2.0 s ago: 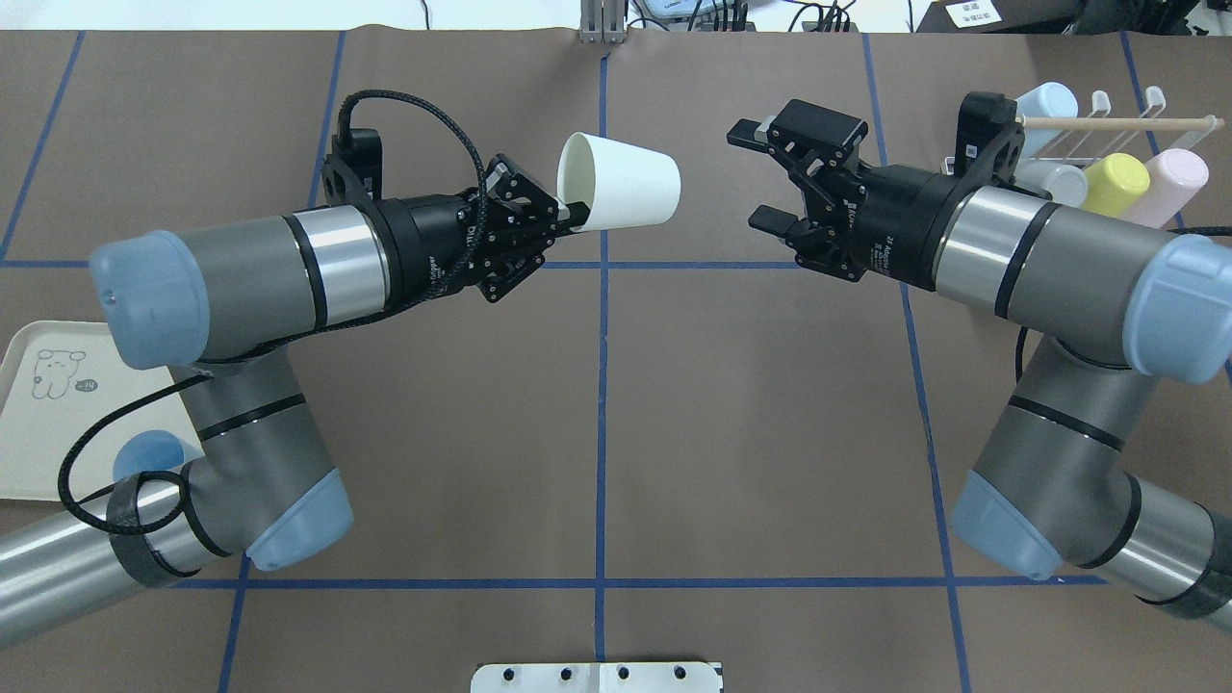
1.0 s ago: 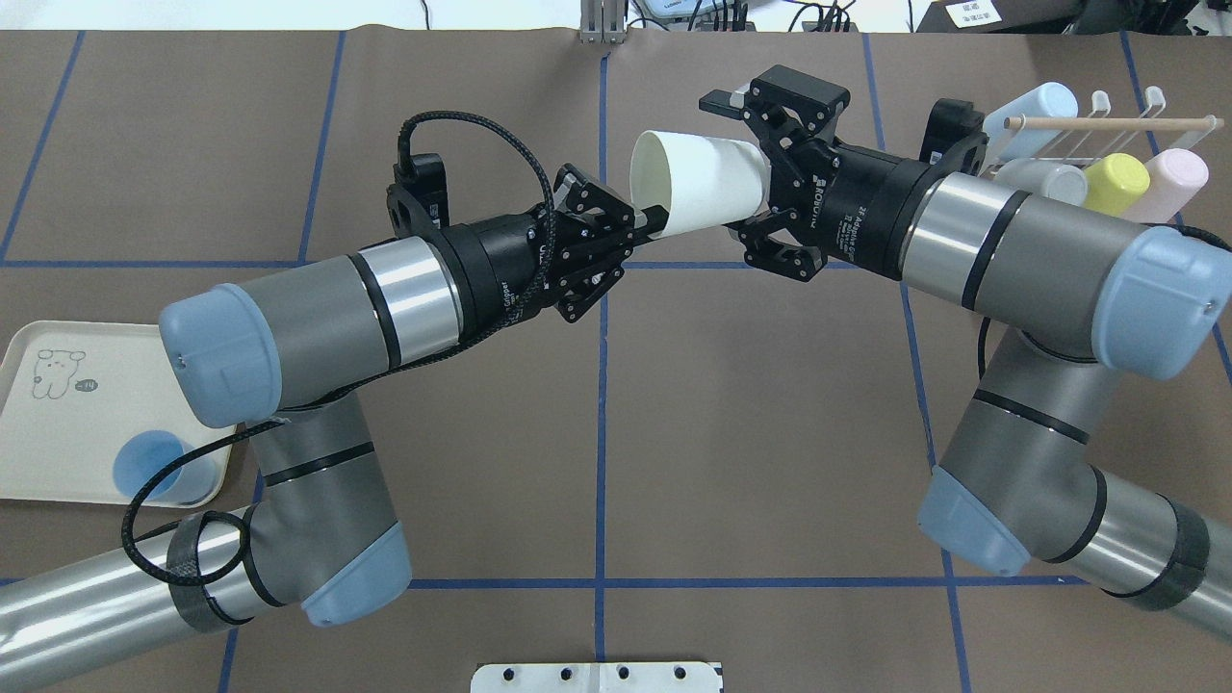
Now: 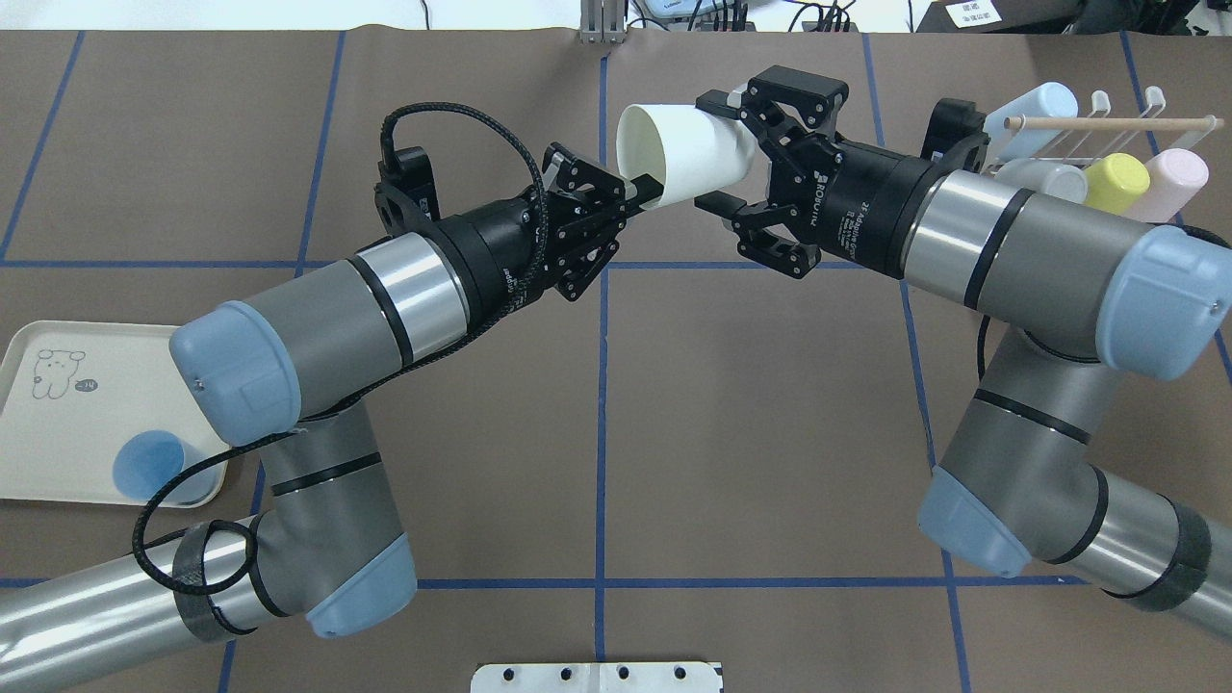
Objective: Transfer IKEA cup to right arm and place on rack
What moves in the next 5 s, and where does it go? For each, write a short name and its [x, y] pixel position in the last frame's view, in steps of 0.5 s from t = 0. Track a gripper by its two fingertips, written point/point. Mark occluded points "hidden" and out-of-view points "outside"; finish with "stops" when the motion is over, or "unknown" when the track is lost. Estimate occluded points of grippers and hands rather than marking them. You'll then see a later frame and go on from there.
white cup: [685, 152] [690, 142] [695, 132] [801, 87] [964, 29] [1082, 10] [1120, 21] [1122, 42] [1124, 58] [1126, 71] [1123, 80]
robot's left gripper: [655, 188]/[655, 185] [654, 191]/[655, 186] [619, 231]/[626, 163] [559, 263]/[578, 192] [548, 272]/[569, 205] [545, 275]/[567, 210] stops
robot's right gripper: [705, 104]/[704, 195] [704, 106]/[700, 182] [721, 83]/[716, 159] [811, 38]/[830, 96] outside/[1015, 12] outside outside outside/[1182, 17] [1116, 25]/[1171, 41] [1121, 45]/[1175, 60] [1114, 55]/[1168, 70]

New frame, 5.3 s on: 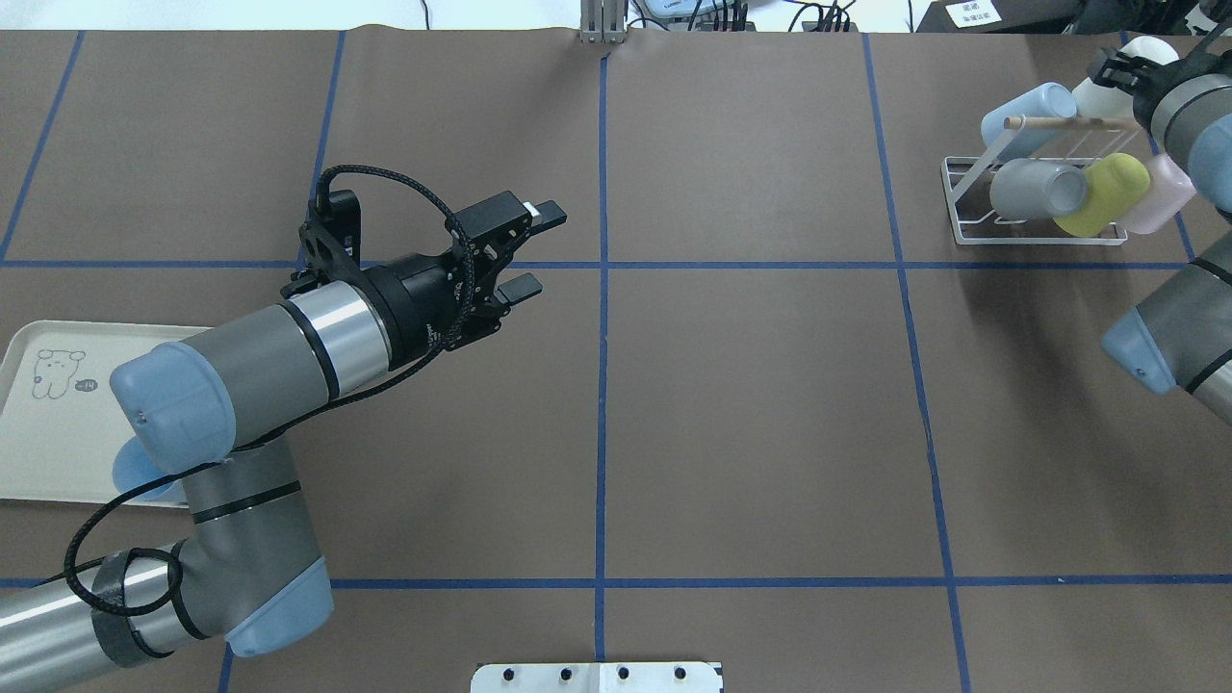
white cup: [1118, 85] [1085, 122] stops
light blue cup: [164, 468] [164, 468] [164, 468] [164, 468] [164, 468] [164, 468] [164, 468] [171, 468] [238, 394] [371, 282] [466, 265]
robot's left gripper: [538, 278]/[559, 214] [522, 278]/[548, 220] [371, 261]/[411, 233] [110, 268]/[161, 259] [74, 367]/[130, 359] [103, 437]/[161, 433] [105, 462]/[158, 459] [128, 464]/[155, 463] [185, 420]/[186, 419] [355, 287]/[356, 285] [477, 245]/[478, 243]
robot's right gripper: [1108, 59]/[1175, 78] [1092, 58]/[1166, 78] [1034, 60]/[1108, 78] [976, 112]/[1049, 125] [953, 157]/[1025, 166] [936, 190]/[1007, 196] [926, 196]/[997, 201] [919, 202]/[988, 208] [866, 223]/[927, 242] [803, 227]/[841, 268] [763, 280]/[779, 326]

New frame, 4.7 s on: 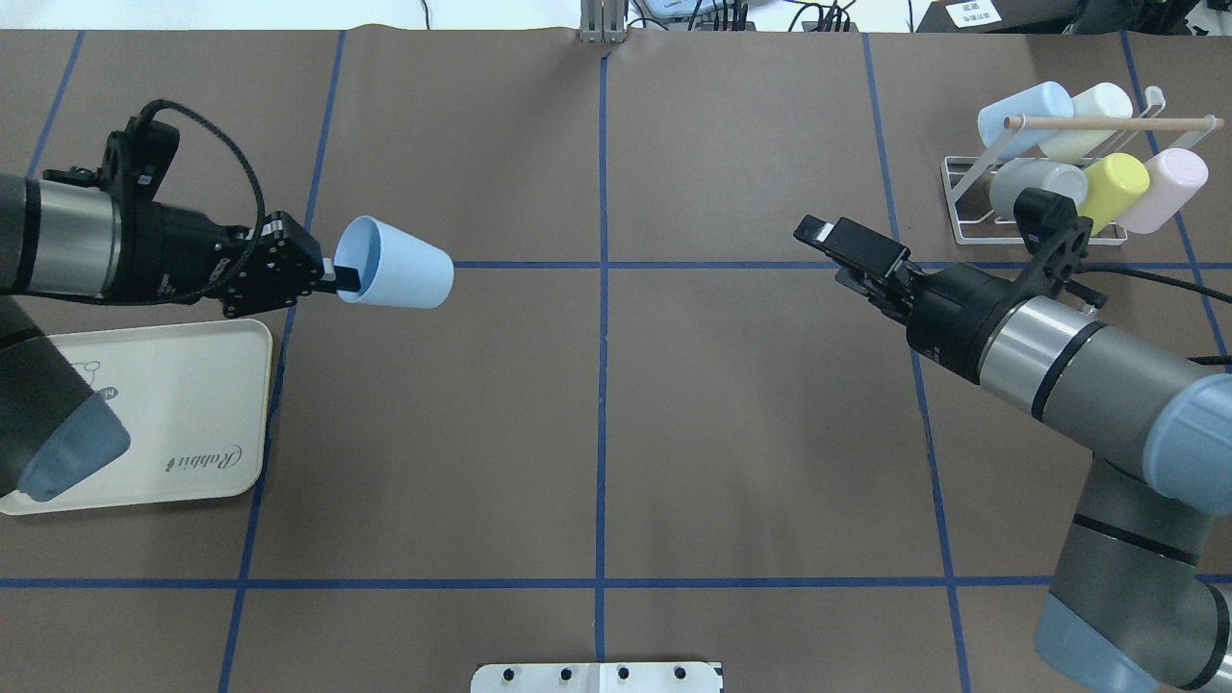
light blue cup: [395, 266] [510, 265] [605, 266] [634, 271] [639, 271] [635, 263] [672, 231] [754, 189] [894, 136] [1041, 81] [1121, 58]
robot's left gripper: [405, 252]/[406, 250] [516, 271]/[516, 269] [573, 300]/[573, 298] [602, 308]/[602, 305] [604, 308]/[604, 306] [603, 306]/[603, 293] [581, 316]/[578, 261] [521, 319]/[521, 267] [476, 278]/[480, 230] [336, 229]/[368, 200] [158, 177]/[224, 171]
robot's right gripper: [785, 247]/[815, 289] [749, 284]/[755, 339] [713, 256]/[709, 328] [688, 229]/[683, 309] [668, 216]/[665, 296] [660, 217]/[656, 279] [682, 199]/[677, 260] [768, 148]/[782, 194] [923, 106]/[967, 123] [1089, 33]/[1149, 39] [1183, 13]/outside

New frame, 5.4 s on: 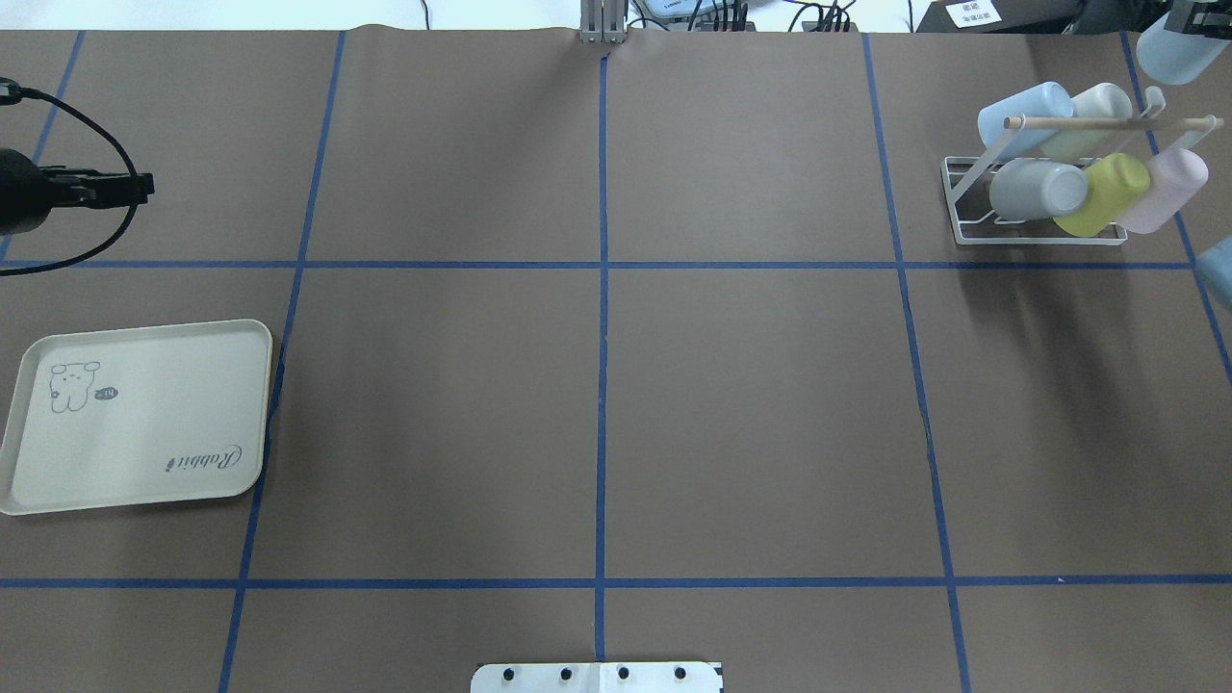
light blue cup: [1186, 40] [1191, 59] [1191, 68] [1188, 78] [1172, 97] [1143, 121] stops
robot's left gripper: [63, 177]/[144, 186] [48, 180]/[130, 191] [48, 179]/[131, 190] [47, 179]/[130, 190] [46, 180]/[129, 191] [19, 193]/[104, 209] outside outside outside outside outside
robot's right gripper: [1178, 17]/outside [1181, 37]/outside [1185, 51]/outside [1180, 55]/outside [1165, 71]/outside [1150, 76]/[1229, 84] [1207, 60]/outside outside outside outside outside

